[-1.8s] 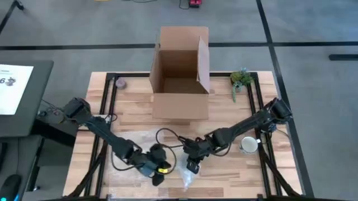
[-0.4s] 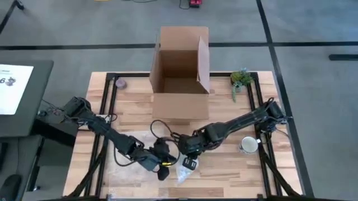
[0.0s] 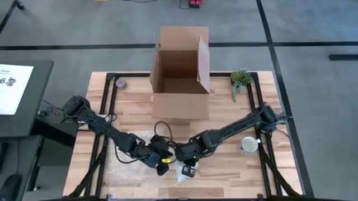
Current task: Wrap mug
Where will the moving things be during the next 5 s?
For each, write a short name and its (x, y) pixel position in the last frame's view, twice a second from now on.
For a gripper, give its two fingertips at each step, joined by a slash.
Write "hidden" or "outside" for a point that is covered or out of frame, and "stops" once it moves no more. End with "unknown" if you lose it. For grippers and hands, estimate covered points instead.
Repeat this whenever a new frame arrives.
bubble-wrapped mug: (182, 162) (182, 161) (184, 160) (184, 159) (184, 158) (183, 157) (182, 155) (182, 154) stops
left gripper: (175, 160)/(173, 155) (167, 166)/(165, 163) (166, 168)/(164, 165) (168, 171)/(166, 168) (170, 173)/(169, 171) (168, 175)/(166, 173) (165, 177)/(163, 174) stops
right gripper: (183, 165)/(181, 160) (182, 163)/(180, 158) (186, 160)/(183, 155) (184, 159)/(182, 154) (183, 158)/(180, 153) (183, 157)/(181, 152) (183, 155)/(181, 150) (182, 155)/(179, 150) stops

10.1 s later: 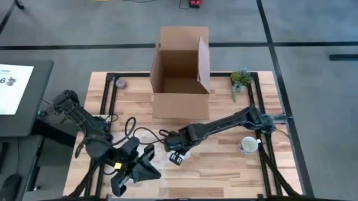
left gripper: (161, 177)/(161, 174) (155, 179)/(155, 176) (142, 186)/(144, 183) (128, 163)/(131, 160) (115, 145)/(118, 142) (115, 147)/(118, 144) (114, 148)/(117, 145) (114, 150)/(117, 147) (115, 150)/(118, 148) (116, 152)/(119, 149) (118, 153)/(121, 150)
right gripper: (178, 154)/(176, 149) (178, 153)/(176, 148) (180, 152)/(177, 147) (179, 153)/(176, 148) (180, 151)/(177, 146) (180, 150)/(177, 144) (180, 148)/(177, 143) (180, 147)/(177, 141) (181, 148)/(177, 139) (180, 150)/(176, 141) (180, 151)/(176, 141)

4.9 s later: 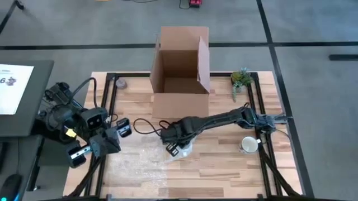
bubble-wrapped mug: (181, 147) (180, 146) (180, 146) (187, 159) (196, 180) (202, 189) (204, 189) (206, 189) (206, 186) stops
left gripper: (118, 152)/(121, 150) (119, 153)/(122, 150) (119, 154)/(122, 151) (139, 140)/(141, 137) (172, 117)/(173, 114) (193, 107)/(193, 104) (206, 105)/(206, 102) (219, 103)/(218, 100) (204, 82)/(203, 79) (201, 78)/(200, 76) (208, 91)/(207, 88)
right gripper: (180, 150)/(176, 141) (180, 153)/(176, 143) (180, 153)/(177, 145) (186, 164)/(185, 158) (195, 183)/(197, 177) (200, 190)/(203, 185) (202, 190)/(206, 184) (205, 189)/(208, 184) (204, 187)/(207, 181) stops

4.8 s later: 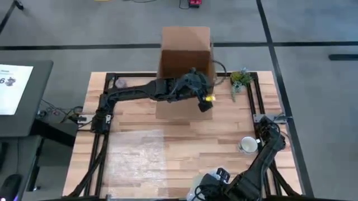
bubble-wrapped mug: (205, 185) (209, 186) (214, 186) (213, 186) (212, 186) (212, 186) (213, 185) (214, 185) (216, 172) (218, 151) (220, 130)
cardboard box: (185, 75) (187, 74) (190, 73) (189, 74) (189, 75) (189, 76) (189, 77) (190, 79) (192, 87) (196, 101) (199, 114)
left gripper: (211, 86)/(211, 83) (202, 98)/(202, 95) (193, 110)/(193, 107) (190, 100)/(189, 96) (186, 90)/(185, 86) (185, 82)/(184, 79) (193, 84)/(191, 81) (200, 87)/(198, 83) (197, 97)/(195, 94) (186, 112)/(186, 109) (176, 127)/(178, 125)
right gripper: (204, 186)/(207, 181) (209, 185)/(212, 180) (214, 184)/(217, 178) (213, 184)/(217, 178) (213, 185)/(217, 179) (213, 185)/(217, 179) (214, 184)/(218, 178) (215, 184)/(218, 178) (216, 174)/(220, 168) (218, 157)/(221, 151) (220, 140)/(223, 134)

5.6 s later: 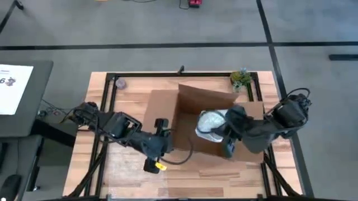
bubble-wrapped mug: (213, 126) (209, 121) (208, 126) (199, 134) (190, 139) (186, 137) (182, 129) (179, 127) (178, 126) stops
cardboard box: (204, 126) (199, 133) (197, 140) (200, 137) (201, 135) (199, 135) (199, 134) (195, 130) (193, 129) stops
left gripper: (171, 146)/(173, 144) (166, 161)/(168, 158) (159, 173)/(161, 170) (167, 172)/(169, 169) (170, 182)/(174, 169) (156, 179)/(157, 164) (145, 178)/(145, 163) (146, 182)/(146, 167) (147, 181)/(147, 167) (148, 176)/(147, 161) (148, 172)/(147, 156)
right gripper: (211, 132)/(214, 126) (209, 122)/(211, 116) (206, 128)/(206, 122) (197, 136)/(196, 130) (188, 142)/(187, 136) (185, 141)/(183, 135) (180, 132)/(179, 126) (177, 129)/(176, 122) (178, 134)/(177, 121) (190, 150)/(188, 131) (202, 166)/(199, 140)

